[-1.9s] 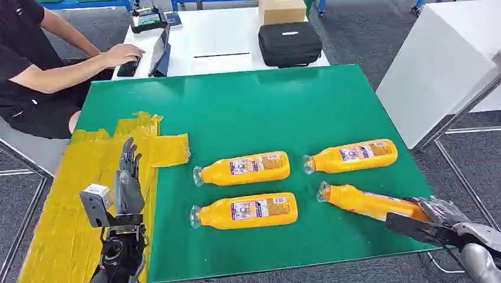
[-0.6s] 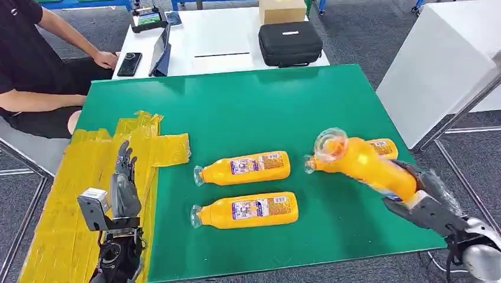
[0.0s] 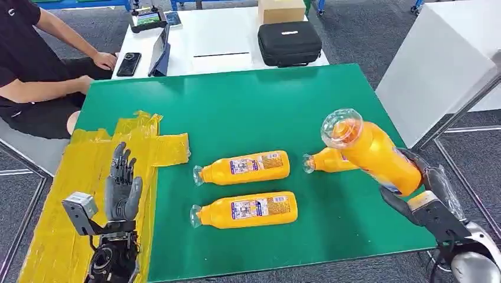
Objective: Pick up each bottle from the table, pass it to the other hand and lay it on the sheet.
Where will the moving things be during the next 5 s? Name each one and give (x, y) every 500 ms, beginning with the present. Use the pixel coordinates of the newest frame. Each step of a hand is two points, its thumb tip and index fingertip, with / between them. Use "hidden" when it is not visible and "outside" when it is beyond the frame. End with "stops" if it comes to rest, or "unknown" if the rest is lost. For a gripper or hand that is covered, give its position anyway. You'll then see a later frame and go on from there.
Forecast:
orange juice bottle: (375, 153) (296, 127) (216, 100) (178, 125) (151, 144) (147, 147) (148, 148) (139, 149) (122, 150) (106, 151) (128, 171)
left robot hand: (139, 177)/(123, 142) (155, 166)/(133, 131) (170, 155)/(142, 119) (168, 155)/(141, 119) (169, 156)/(142, 120) (171, 156)/(144, 120) (171, 156)/(145, 126) (162, 156)/(140, 131) (145, 156)/(130, 131) (129, 156)/(121, 131) (148, 174)/(144, 153)
right robot hand: (380, 188)/(396, 150) (309, 167)/(323, 130) (238, 145)/(249, 110) (207, 163)/(217, 133) (183, 176)/(195, 151) (178, 179)/(191, 155) (178, 179)/(191, 155) (202, 171)/(211, 144) (240, 159)/(243, 125) (279, 146)/(275, 106) (291, 151)/(282, 108)
human hand on the left: (91, 78)/(94, 84) (92, 73)/(96, 79) (94, 69)/(99, 75) (79, 69)/(84, 76) (62, 72)/(68, 81) (62, 87)/(67, 96) (73, 97)/(78, 103) (78, 98)/(83, 101) (79, 96)/(85, 100) stops
human hand on the right: (106, 68)/(116, 66) (106, 66)/(116, 64) (106, 65)/(117, 63) (106, 65)/(116, 63) (105, 65)/(115, 64) (105, 66)/(115, 64) (105, 65)/(115, 64) (96, 63)/(106, 62) (81, 60)/(90, 61) (66, 57)/(75, 60) (62, 59)/(70, 63)

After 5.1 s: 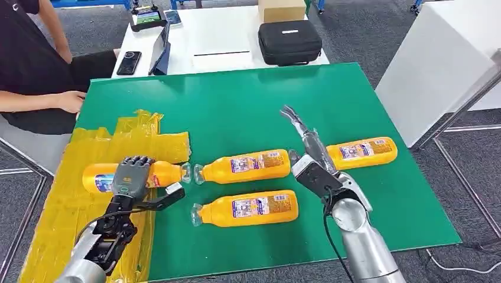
orange juice bottle: (135, 176) (135, 173) (135, 174) (135, 180) (132, 188) (130, 190) (123, 160) (126, 109) (117, 64) (123, 62) (128, 61)
orange juice bottle: (247, 210) (249, 209) (249, 209) (248, 209) (250, 208) (255, 211) (263, 215) (261, 209) (243, 184) (235, 147) (228, 110)
left robot hand: (153, 178)/(150, 158) (151, 178)/(146, 148) (145, 177)/(141, 142) (117, 161)/(100, 121) (71, 142)/(26, 99) (54, 142)/(13, 96) (50, 143)/(12, 97) (54, 144)/(22, 102) (76, 144)/(60, 114) (121, 145)/(101, 111) (165, 145)/(141, 108)
right robot hand: (292, 152)/(282, 109) (265, 175)/(254, 136) (248, 199)/(240, 164) (245, 230)/(241, 186) (247, 229)/(244, 186) (253, 234)/(252, 189) (263, 236)/(264, 195) (263, 230)/(268, 195) (254, 214)/(260, 174) (243, 180)/(254, 142) (232, 147)/(247, 110)
human hand on the left: (81, 92)/(87, 96) (82, 93)/(89, 97) (83, 94)/(89, 97) (82, 93)/(88, 97) (83, 99)/(89, 105) (88, 125)/(96, 134) (101, 120)/(112, 130) (111, 103)/(114, 119) (127, 84)/(136, 89) (97, 84)/(105, 90) (67, 84)/(73, 91)

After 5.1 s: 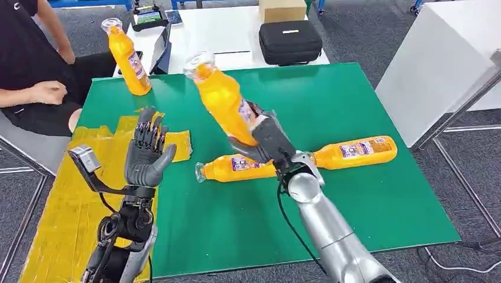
orange juice bottle: (226, 102) (189, 125) (159, 145) (157, 152) (158, 151) (160, 149) (159, 145) (146, 146) (114, 151) (136, 170) (137, 169)
left robot hand: (174, 145)/(149, 108) (172, 141)/(148, 106) (169, 138)/(146, 106) (164, 144)/(144, 112) (164, 143)/(148, 117) (166, 139)/(149, 122) (165, 134)/(147, 116) (160, 138)/(146, 118) (153, 156)/(148, 128) (168, 170)/(166, 150) (165, 157)/(164, 131)
right robot hand: (230, 140)/(246, 103) (200, 156)/(209, 120) (176, 171)/(180, 135) (174, 178)/(179, 142) (174, 178)/(180, 140) (177, 178)/(180, 136) (181, 179)/(182, 131) (204, 173)/(205, 125) (250, 156)/(249, 112) (261, 159)/(259, 119) (265, 167)/(264, 129)
human hand on the left: (61, 84)/(67, 91) (68, 88)/(73, 95) (75, 92)/(80, 99) (80, 94)/(85, 98) (82, 90)/(87, 93) (92, 83)/(99, 83) (97, 76)/(104, 74) (80, 79)/(86, 83) (68, 77)/(73, 84) (88, 84)/(93, 85) (99, 109)/(97, 117)

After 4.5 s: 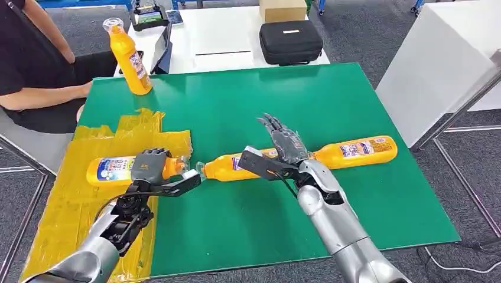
orange juice bottle: (136, 170) (137, 169) (138, 169) (137, 162) (130, 132) (124, 102) (118, 77) stops
orange juice bottle: (247, 165) (250, 166) (253, 166) (254, 163) (249, 146) (244, 128) (236, 111) (221, 101) (215, 103) (191, 120) (162, 141)
left robot hand: (168, 170)/(166, 150) (165, 157)/(164, 131) (162, 144)/(162, 112) (158, 133)/(158, 98) (152, 132)/(149, 103) (146, 132)/(139, 107) (148, 132)/(135, 110) (176, 136)/(155, 108) (182, 138)/(161, 107) (178, 138)/(156, 108) (172, 138)/(149, 110)
right robot hand: (261, 159)/(259, 119) (265, 167)/(264, 129) (270, 174)/(270, 139) (272, 179)/(274, 146) (266, 171)/(272, 135) (260, 163)/(271, 125) (252, 155)/(267, 114) (239, 146)/(252, 105) (235, 146)/(247, 107) (214, 160)/(223, 120) (190, 176)/(194, 135)
human hand on the left: (88, 84)/(93, 85) (99, 109)/(97, 117) (110, 134)/(101, 149) (119, 150)/(106, 171) (120, 131)/(114, 150) (120, 111)/(121, 129) (116, 93)/(123, 108) (95, 84)/(104, 94) (91, 84)/(101, 93) stops

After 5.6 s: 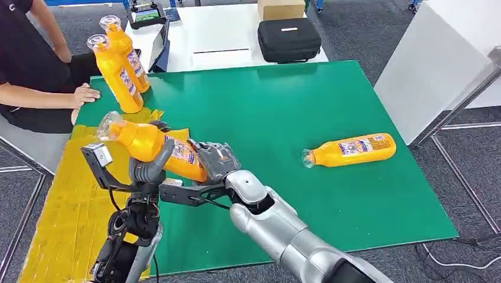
orange juice bottle: (158, 148) (160, 140) (135, 135) (146, 156) (154, 172) (154, 172) (153, 171) (148, 166) (118, 148) (77, 93) (90, 57)
left robot hand: (171, 140)/(157, 121) (179, 132)/(158, 112) (152, 152)/(148, 108) (166, 164)/(164, 132) (177, 173)/(173, 150) (169, 171)/(156, 142) (139, 154)/(129, 126) (132, 146)/(125, 114) (127, 138)/(122, 103) (124, 136)/(121, 99) (121, 135)/(118, 98)
right robot hand: (186, 181)/(189, 141) (186, 179)/(190, 133) (256, 163)/(254, 120) (307, 174)/(305, 131) (358, 178)/(357, 136) (403, 158)/(406, 118) (411, 157)/(418, 118) (401, 181)/(402, 142) (396, 203)/(391, 164) (418, 196)/(411, 155) (442, 174)/(432, 132)
human hand on the left: (88, 84)/(100, 92) (88, 84)/(100, 92) (90, 84)/(101, 92) (91, 85)/(102, 93) (92, 85)/(103, 93) (92, 85)/(103, 93) (94, 90)/(103, 100) (104, 121)/(104, 137) (103, 143)/(98, 163) (92, 111)/(94, 126) (96, 79)/(106, 90)
human hand on the right: (61, 58)/(69, 63) (60, 57)/(68, 62) (63, 58)/(70, 62) (63, 58)/(71, 63) (64, 59)/(72, 63) (66, 58)/(74, 63) (65, 58)/(74, 63) (64, 56)/(75, 63) (63, 54)/(76, 64) (66, 51)/(78, 60) (67, 48)/(79, 57)

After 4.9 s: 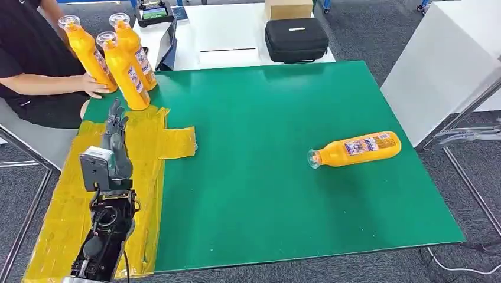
orange juice bottle: (91, 57) (89, 57) (88, 57) (88, 57) (87, 58) (81, 65) (75, 71) (71, 76) stops
orange juice bottle: (357, 149) (355, 148) (353, 148) (353, 148) (353, 148) (355, 149) (356, 150) (358, 152) (364, 155) (355, 159) (335, 163)
left robot hand: (121, 136)/(117, 99) (123, 133)/(122, 95) (124, 131)/(126, 93) (126, 131)/(128, 95) (127, 130)/(130, 95) (129, 129)/(132, 94) (130, 128)/(135, 93) (131, 128)/(136, 93) (129, 132)/(133, 96) (130, 131)/(136, 96) (133, 128)/(143, 92)
right robot hand: (443, 178)/(434, 136) (436, 158)/(421, 114) (423, 148)/(404, 104) (401, 156)/(384, 114) (382, 163)/(366, 124) (373, 169)/(358, 131) (365, 176)/(349, 137) (358, 180)/(343, 143) (357, 178)/(348, 146) (344, 178)/(338, 149) (323, 180)/(317, 152)
human hand on the left: (97, 76)/(109, 87) (91, 91)/(97, 101) (80, 89)/(83, 95) (63, 59)/(69, 58) (49, 37)/(56, 31) (45, 46)/(48, 46) (41, 55)/(41, 60) (38, 63)/(36, 72) stops
human hand on the right: (67, 48)/(79, 57) (66, 51)/(77, 59) (66, 53)/(76, 60) (66, 53)/(76, 60) (66, 53)/(77, 60) (66, 54)/(76, 61) (65, 55)/(75, 61) stops

